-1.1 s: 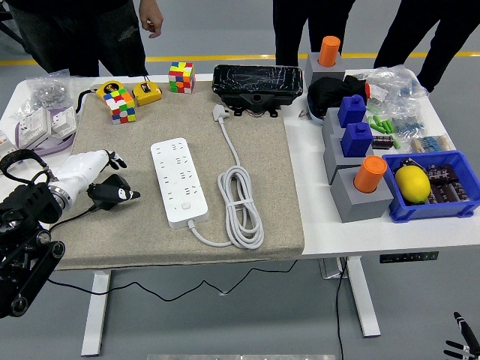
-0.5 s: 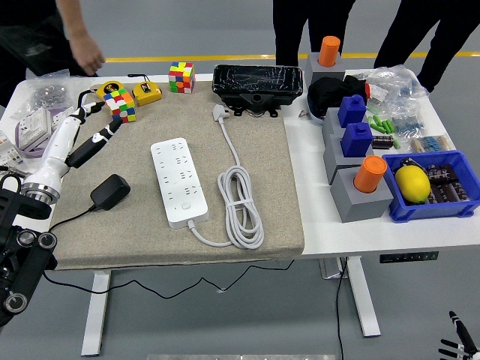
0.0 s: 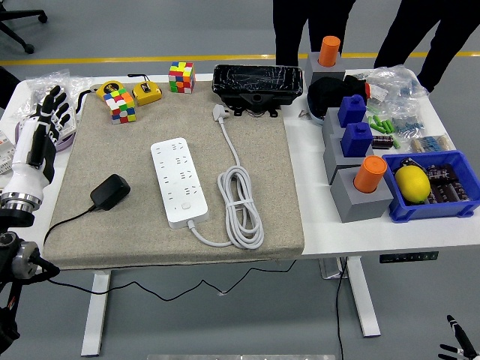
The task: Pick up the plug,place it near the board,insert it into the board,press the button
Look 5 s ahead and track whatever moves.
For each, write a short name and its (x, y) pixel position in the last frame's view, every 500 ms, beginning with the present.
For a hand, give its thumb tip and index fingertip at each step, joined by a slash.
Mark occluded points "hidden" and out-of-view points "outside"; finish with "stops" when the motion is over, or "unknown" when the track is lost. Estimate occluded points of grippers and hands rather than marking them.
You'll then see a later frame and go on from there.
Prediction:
left robot hand: (50, 96)/(59, 87) (56, 101)/(68, 97) (61, 106)/(77, 105) (69, 109)/(83, 109) (70, 108)/(87, 107) (71, 109)/(85, 108) (81, 115)/(87, 110) (89, 116)/(88, 110) (93, 116)/(90, 111) (97, 119)/(95, 115) (109, 129)/(96, 116)
right robot hand: (449, 317)/(440, 346) (447, 318)/(441, 347) (447, 319)/(441, 349) (446, 318)/(440, 347) (445, 317)/(438, 346) (444, 317)/(437, 346) stops

